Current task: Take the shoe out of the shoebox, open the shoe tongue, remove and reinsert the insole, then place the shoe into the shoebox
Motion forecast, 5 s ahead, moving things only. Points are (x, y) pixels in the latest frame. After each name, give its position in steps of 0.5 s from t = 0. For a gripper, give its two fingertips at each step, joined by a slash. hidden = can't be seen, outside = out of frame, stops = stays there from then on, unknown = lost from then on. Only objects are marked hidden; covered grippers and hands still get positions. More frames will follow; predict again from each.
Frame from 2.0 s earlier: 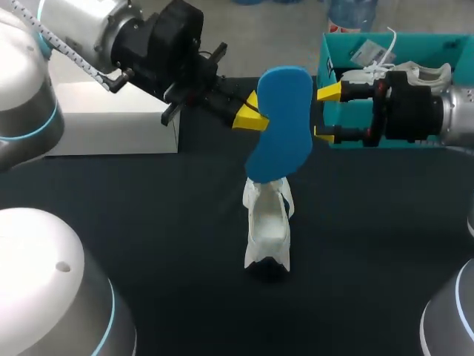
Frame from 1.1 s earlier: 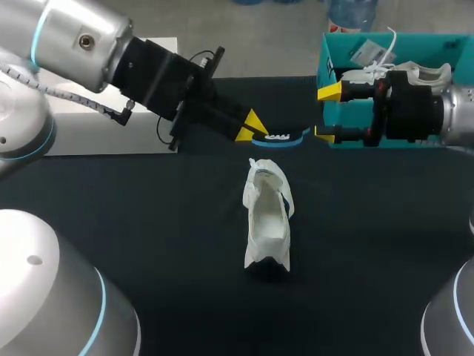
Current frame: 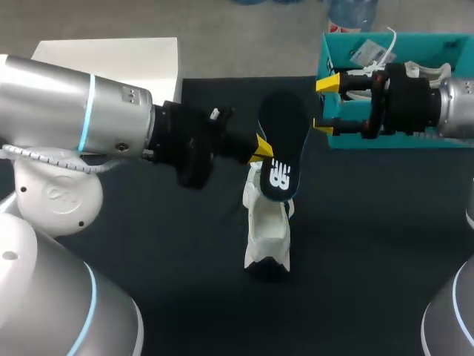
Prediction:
black and blue insole: (283, 143) (290, 133) (294, 128) (293, 129) (292, 133) (287, 136) (284, 137) stops
robot's left gripper: (271, 153)/(270, 154) (280, 143)/(280, 144) (285, 137)/(285, 138) (283, 137)/(273, 147) (286, 108)/(253, 134) (292, 100)/(251, 122) (292, 96)/(245, 111) (299, 92)/(249, 100) (306, 90)/(256, 95) stops
robot's right gripper: (316, 89)/(314, 122) (301, 90)/(301, 121) (300, 106)/(300, 116) (299, 115)/(299, 117) (297, 119)/(298, 121) (292, 120)/(292, 122) (288, 123)/(288, 125) stops

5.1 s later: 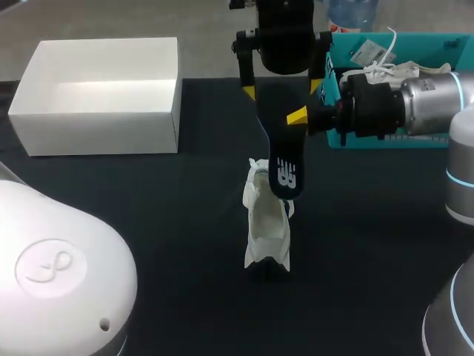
black and blue insole: (283, 137) (288, 138) (290, 137) (291, 136) (289, 131) (288, 126) (286, 121) (285, 121) (284, 123) (280, 124) (279, 122)
robot's left gripper: (308, 90)/(258, 96) (306, 84)/(259, 102) (301, 75)/(260, 104) (292, 69)/(259, 100) (287, 73)/(260, 107) (278, 87)/(262, 119) (284, 96)/(280, 111) (283, 106)/(283, 109) (281, 109)/(281, 112) (274, 110)/(273, 112) (274, 105)/(274, 108)
robot's right gripper: (287, 123)/(287, 125) (293, 122)/(294, 123) (295, 121)/(295, 123) (297, 120)/(297, 121) (298, 116)/(298, 118) (299, 108)/(299, 110) (291, 105)/(291, 107) (290, 107)/(290, 109) (299, 104)/(299, 120) (333, 115)/(338, 148) (351, 118)/(357, 152)

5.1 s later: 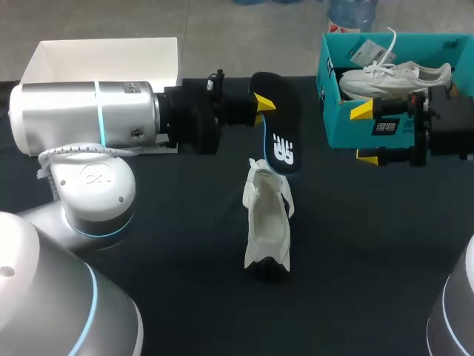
black and blue insole: (278, 122) (275, 123) (272, 123) (274, 130) (262, 140) (252, 149) (256, 167) (262, 195) (260, 213) (262, 221) (265, 218)
robot's left gripper: (273, 107)/(273, 110) (270, 110)/(269, 113) (266, 108)/(266, 111) (268, 112)/(268, 115) (258, 132)/(257, 136) (243, 130)/(241, 133) (248, 156)/(247, 159) (254, 191)/(253, 194) (253, 197)/(252, 200) (255, 213)/(254, 216) (259, 213)/(258, 216)
robot's right gripper: (351, 118)/(357, 153) (385, 138)/(394, 172) (417, 150)/(427, 186) stops

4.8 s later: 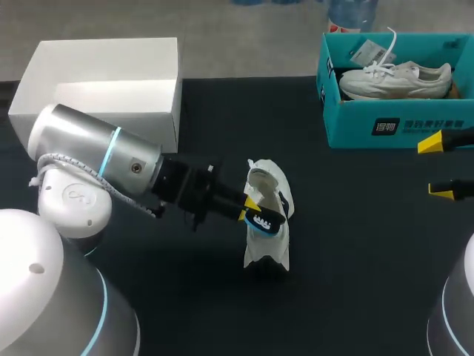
black and blue insole: (265, 221) (265, 214) (256, 208) (254, 215) (256, 220) (260, 220) (261, 217) (268, 221) (280, 226) (279, 227) (273, 231)
robot's left gripper: (259, 213)/(258, 215) (260, 206)/(259, 209) (250, 199)/(249, 202) (249, 207)/(248, 210) (254, 213)/(253, 216) (259, 215)/(258, 218) (260, 211)/(259, 214) (269, 216)/(268, 218) (279, 220)/(278, 223) (274, 213)/(273, 216) (260, 214)/(259, 217)

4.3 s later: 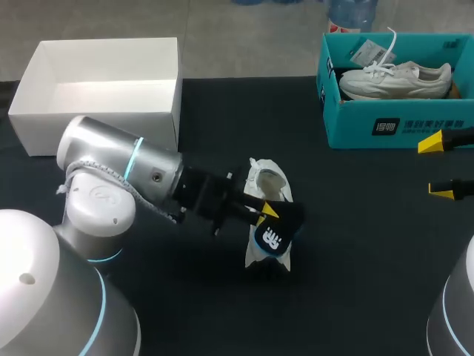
black and blue insole: (281, 225) (276, 230) (270, 234) (265, 238) (268, 234) (272, 228) (272, 225) (270, 227) (270, 228) (270, 223) (270, 218)
robot's left gripper: (277, 219)/(276, 221) (265, 210)/(264, 212) (261, 222)/(260, 225) (262, 234)/(261, 237) (263, 232)/(263, 235) (269, 224)/(268, 227) (269, 220)/(268, 222) (271, 210)/(265, 235) (262, 228)/(262, 230) (266, 219)/(265, 221) (270, 212)/(265, 230)

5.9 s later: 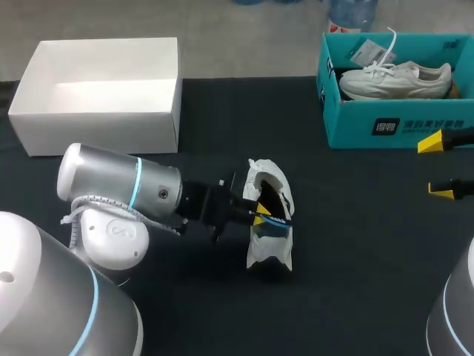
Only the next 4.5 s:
robot's left gripper: (268, 217)/(267, 219) (270, 213)/(266, 224) (267, 218)/(267, 220) (273, 210)/(270, 221) (267, 221)/(266, 223) (273, 211)/(270, 221) (266, 222)/(264, 228) (265, 223)/(265, 224) (265, 215)/(262, 225) (261, 219)/(261, 220)

